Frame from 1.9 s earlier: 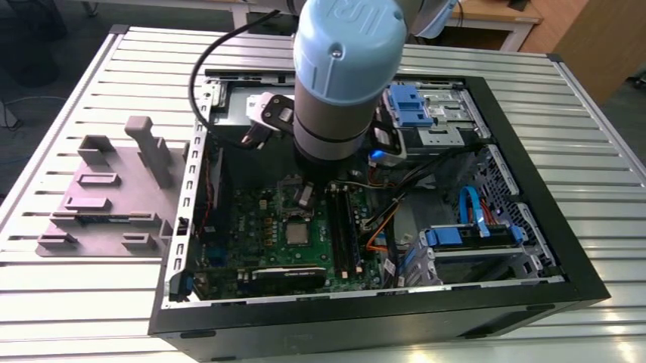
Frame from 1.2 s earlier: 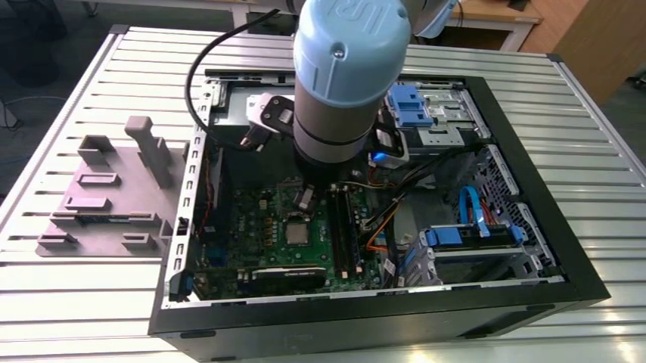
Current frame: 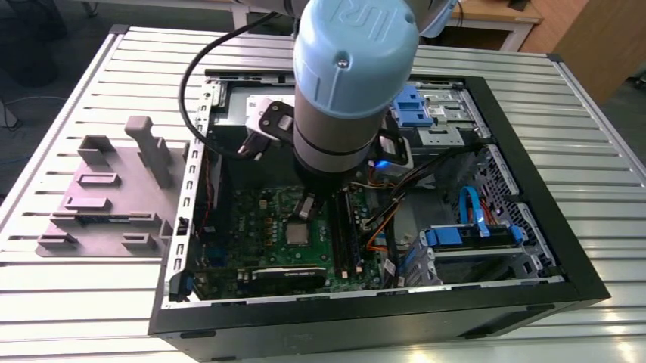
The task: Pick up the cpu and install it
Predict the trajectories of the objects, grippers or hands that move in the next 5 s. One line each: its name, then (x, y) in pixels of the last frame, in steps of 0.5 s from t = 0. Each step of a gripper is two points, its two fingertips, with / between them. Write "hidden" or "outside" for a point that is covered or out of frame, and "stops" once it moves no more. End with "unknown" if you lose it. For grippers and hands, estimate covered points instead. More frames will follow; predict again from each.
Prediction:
gripper: (321, 202)/(321, 203) (321, 205)/(321, 205) (321, 207)/(321, 207) (321, 208)/(321, 208) (322, 207)/(321, 208) (322, 203)/(322, 203) (321, 192)/(321, 192) stops

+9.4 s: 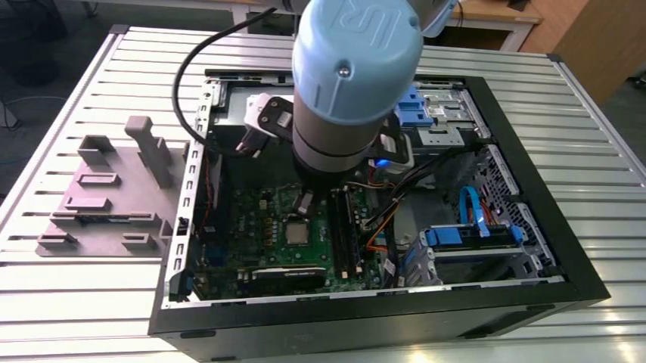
metal CPU socket load plate: (295, 204) (295, 206) (295, 209) (295, 213) (295, 218) (295, 224) (296, 229) (296, 233) stops
gripper: (320, 195)/(320, 196) (320, 199)/(320, 199) (321, 204)/(320, 204) (321, 209)/(321, 209) (321, 214)/(321, 214) (322, 218)/(321, 218) (325, 218)/(324, 218) (328, 217)/(328, 218) (330, 217)/(330, 218) stops

